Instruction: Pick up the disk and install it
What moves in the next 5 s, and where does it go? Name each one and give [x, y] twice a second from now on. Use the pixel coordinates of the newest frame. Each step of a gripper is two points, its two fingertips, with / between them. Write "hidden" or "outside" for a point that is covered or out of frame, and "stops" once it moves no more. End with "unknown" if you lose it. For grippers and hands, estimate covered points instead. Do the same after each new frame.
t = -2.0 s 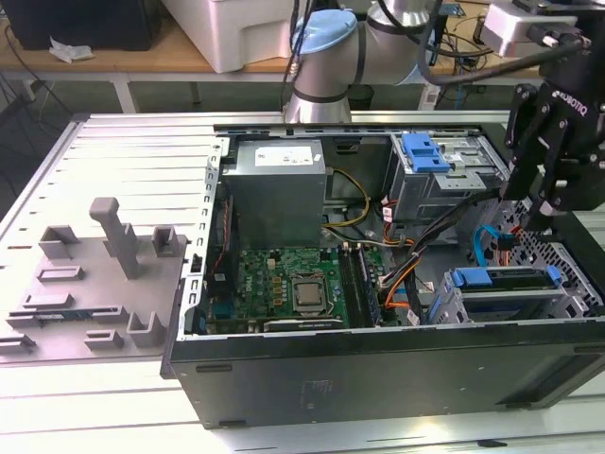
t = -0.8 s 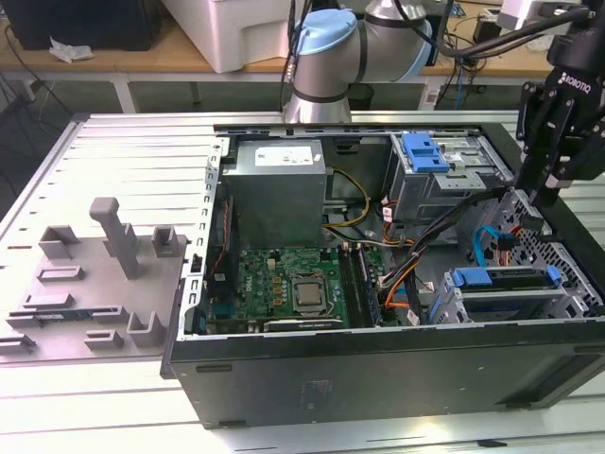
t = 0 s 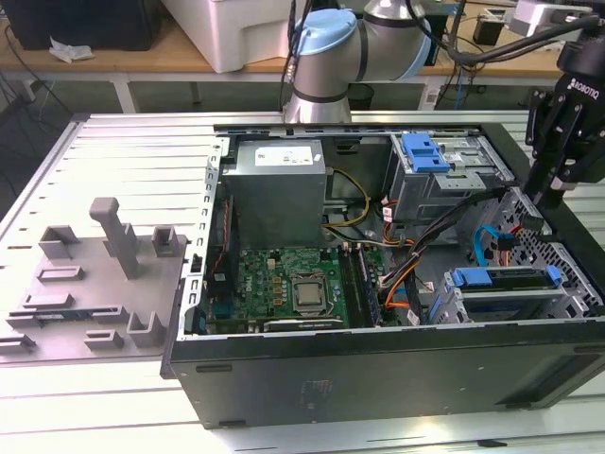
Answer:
gripper: [533, 192]/[544, 204] [533, 195]/[544, 207] [534, 195]/[545, 205] [531, 189]/[543, 197] [523, 186]/[535, 192] [522, 193]/[533, 200] [518, 199]/[529, 206] [517, 202]/[529, 208] [519, 203]/[531, 209] [519, 206]/[531, 212] [522, 207]/[534, 214]

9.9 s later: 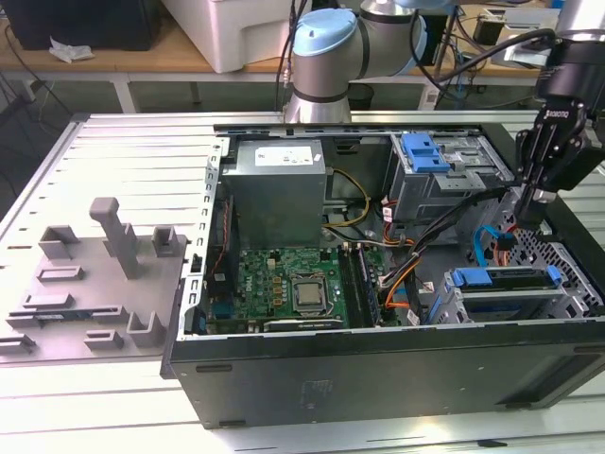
black SATA power connector: [528, 222] [521, 222] [515, 222] [511, 222] [511, 222] [513, 223] [515, 224] [517, 226] stops
gripper: [527, 217]/[530, 219] [521, 218]/[524, 220] [511, 218]/[514, 220] [510, 218]/[512, 219] [511, 218]/[514, 220] [513, 218]/[516, 220] [515, 219]/[518, 221] [516, 221]/[519, 223] stops

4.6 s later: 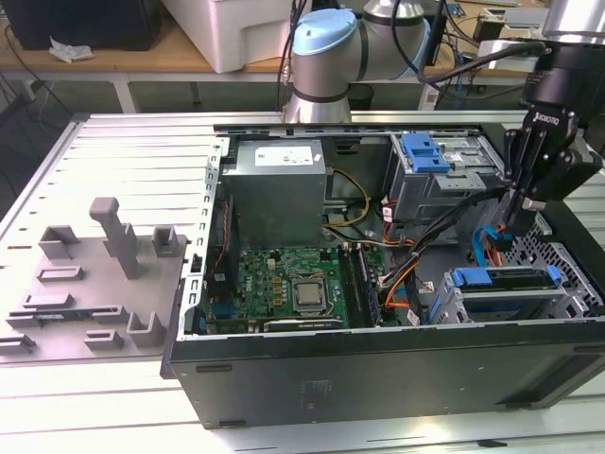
black SATA power connector: [517, 229] [519, 230] [520, 231] [521, 232] [523, 234] [524, 235] [525, 236] [526, 238] [528, 240] [531, 246] [532, 248]
gripper: [516, 223]/[519, 226] [515, 224]/[518, 226] [517, 226]/[520, 229] [518, 228]/[521, 232] [519, 231]/[522, 234] [521, 232]/[524, 236] [524, 230]/[527, 234] [526, 230]/[529, 234] [528, 234]/[531, 239] [531, 240]/[534, 244] [532, 242]/[535, 246]

